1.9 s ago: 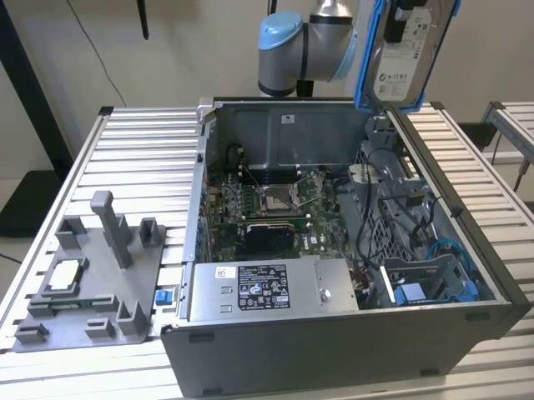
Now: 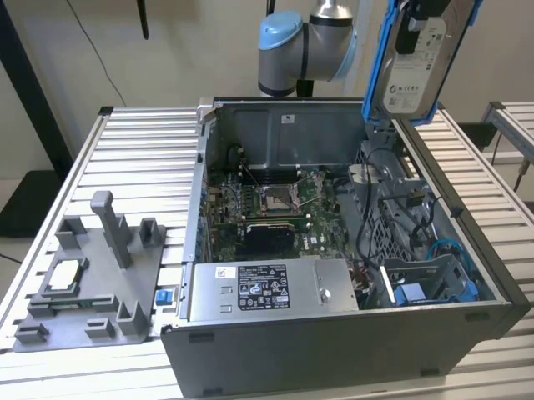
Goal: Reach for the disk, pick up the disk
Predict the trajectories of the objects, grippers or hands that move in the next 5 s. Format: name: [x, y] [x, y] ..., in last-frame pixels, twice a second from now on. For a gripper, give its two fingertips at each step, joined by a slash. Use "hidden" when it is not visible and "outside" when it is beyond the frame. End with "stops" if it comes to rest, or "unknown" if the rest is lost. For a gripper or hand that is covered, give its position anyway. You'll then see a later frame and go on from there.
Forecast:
hard disk in blue caddy: [420, 53] [425, 58] [430, 62] [437, 68] [444, 76] [452, 85] [458, 94] [466, 107] [473, 116] [475, 121] [478, 126]
black robot gripper: [405, 52]/[399, 45] [410, 55]/[404, 49] [414, 60]/[408, 53] [421, 66]/[414, 59] [427, 75]/[421, 67] [434, 85]/[428, 77] [442, 96]/[435, 88] [452, 109]/[444, 100] [459, 119]/[450, 109] [462, 124]/[453, 114] [465, 129]/[457, 119]

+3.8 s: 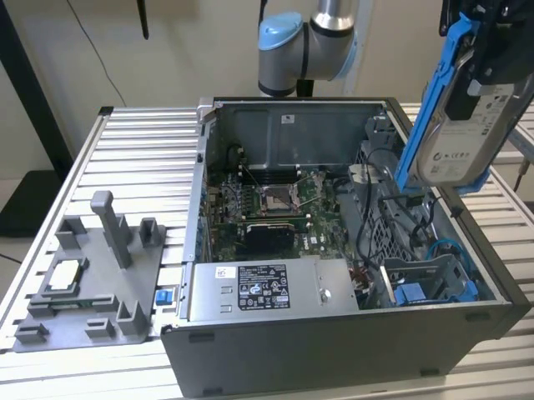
hard disk in blue caddy: [471, 114] [474, 119] [477, 124] [480, 128] [483, 133] [484, 139] [482, 148] [479, 158] [475, 167] [473, 172] [471, 178]
black robot gripper: [457, 117]/[449, 107] [461, 122]/[452, 112] [464, 127]/[455, 117] [467, 132]/[459, 122] [471, 137]/[462, 127] [472, 143]/[463, 133] [470, 152]/[461, 142] [467, 162]/[458, 152] [464, 170]/[455, 160] [461, 176]/[453, 166] [459, 182]/[451, 172]

